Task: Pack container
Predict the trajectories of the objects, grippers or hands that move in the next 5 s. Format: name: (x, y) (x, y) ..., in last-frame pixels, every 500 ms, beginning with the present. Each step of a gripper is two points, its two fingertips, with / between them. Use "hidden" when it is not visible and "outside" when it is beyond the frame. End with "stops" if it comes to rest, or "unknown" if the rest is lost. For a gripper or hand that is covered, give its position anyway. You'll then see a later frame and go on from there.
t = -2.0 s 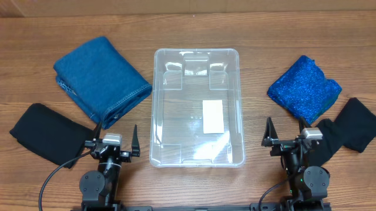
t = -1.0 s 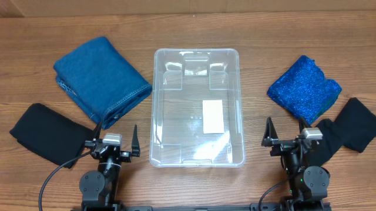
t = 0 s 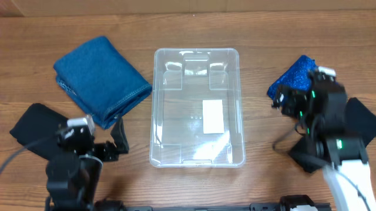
sparkly blue cloth: (304, 89) (304, 89) (304, 89) (295, 86) (238, 70) (192, 90) (189, 96) stops
narrow folded black cloth: (318, 145) (318, 145) (318, 145) (318, 145) (318, 145) (318, 145) (318, 145) (318, 145) (313, 137) (299, 116) (259, 103)
left gripper: (92, 116)/(120, 117) (90, 111)/(119, 111) (88, 106)/(117, 105) (88, 105)/(117, 104) (88, 105)/(117, 104) (88, 105)/(117, 104) (88, 105)/(117, 104) (89, 105)/(118, 103) stops
right gripper: (281, 87)/(275, 105) (297, 88)/(293, 102) (314, 89)/(311, 99) (308, 88)/(309, 93) (245, 72)/(248, 77) (194, 82)/(197, 89) (204, 59)/(206, 75) (319, 67)/(317, 89) (325, 122)/(332, 144) (308, 111)/(312, 119) (261, 98)/(264, 107)

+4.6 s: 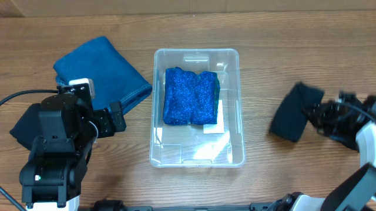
narrow folded black cloth: (297, 112) (249, 101) (215, 93) stops
square folded black cloth: (354, 125) (354, 125) (354, 125) (354, 125) (353, 124) (347, 120) (325, 72) (226, 106) (206, 136) (207, 141) (207, 141)
left gripper: (90, 103)/(119, 102) (90, 103)/(119, 102) (90, 103)/(119, 102) (90, 103)/(119, 102) (91, 105)/(119, 104) (91, 105)/(119, 104) (91, 105)/(119, 104) (91, 105)/(119, 104) (91, 105)/(119, 105) (53, 120)/(80, 121) (5, 138)/(31, 141)
right gripper: (305, 108)/(308, 114) (250, 95)/(253, 105) (239, 86)/(242, 99) (350, 90)/(353, 99) (370, 118)/(372, 132) (360, 123)/(362, 131) (331, 76)/(333, 82) (221, 94)/(225, 101) (202, 132)/(212, 138) (221, 107)/(232, 120) (242, 67)/(253, 87)

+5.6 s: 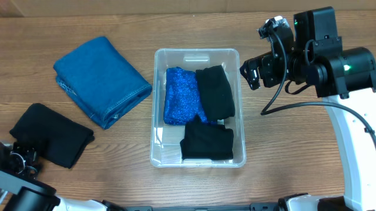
large folded black cloth: (52, 135) (56, 131) (124, 90) (174, 79) (192, 112) (194, 138) (195, 137) stops
left gripper: (31, 145)/(39, 150) (42, 139)/(49, 145) (114, 98)/(115, 106) (164, 86)/(161, 93) (180, 114)/(174, 120) (185, 132)/(175, 136) (194, 130)/(184, 134) (203, 128)/(194, 133) (210, 105)/(201, 119) (149, 94)/(139, 111) (96, 98)/(84, 111)
right gripper: (241, 69)/(253, 89) (241, 69)/(253, 89) (256, 58)/(261, 82) (277, 48)/(275, 75) (302, 42)/(294, 70) stops

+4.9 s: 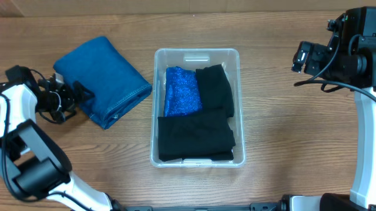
folded blue jeans: (102, 81) (103, 81) (105, 79) (98, 77) (110, 82) (185, 98) (198, 105) (196, 108) (196, 109) stops
left gripper: (93, 94)/(81, 109) (98, 96)/(88, 108) (98, 86)/(91, 100) (95, 83)/(90, 95) (112, 79)/(106, 94) (185, 99)/(173, 109) (189, 105)/(181, 123) (179, 92)/(173, 114) (181, 79)/(175, 100) (192, 94)/(185, 113) (210, 125)/(201, 142)
right gripper: (302, 43)/(294, 70) (302, 43)/(294, 70) (302, 43)/(294, 70) (302, 43)/(294, 70) (307, 43)/(298, 70) (321, 44)/(310, 70) (325, 44)/(313, 70) stops

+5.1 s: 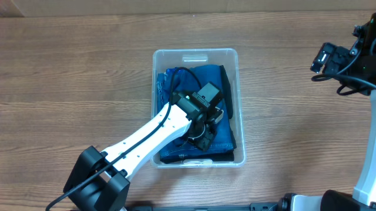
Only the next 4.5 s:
left gripper: (215, 134)/(206, 150) (157, 90)/(158, 110) (110, 70)/(120, 93) (103, 117)/(118, 136) (94, 139)/(116, 144) (88, 152)/(115, 148) (88, 152)/(114, 148) (88, 150)/(115, 146) (91, 136)/(122, 134) (93, 123)/(129, 123)
right gripper: (325, 44)/(313, 70) (297, 42)/(289, 66) (276, 48)/(272, 72) (277, 84)/(285, 102) (274, 114)/(296, 121) (269, 128)/(301, 126) (264, 120)/(297, 114) stops

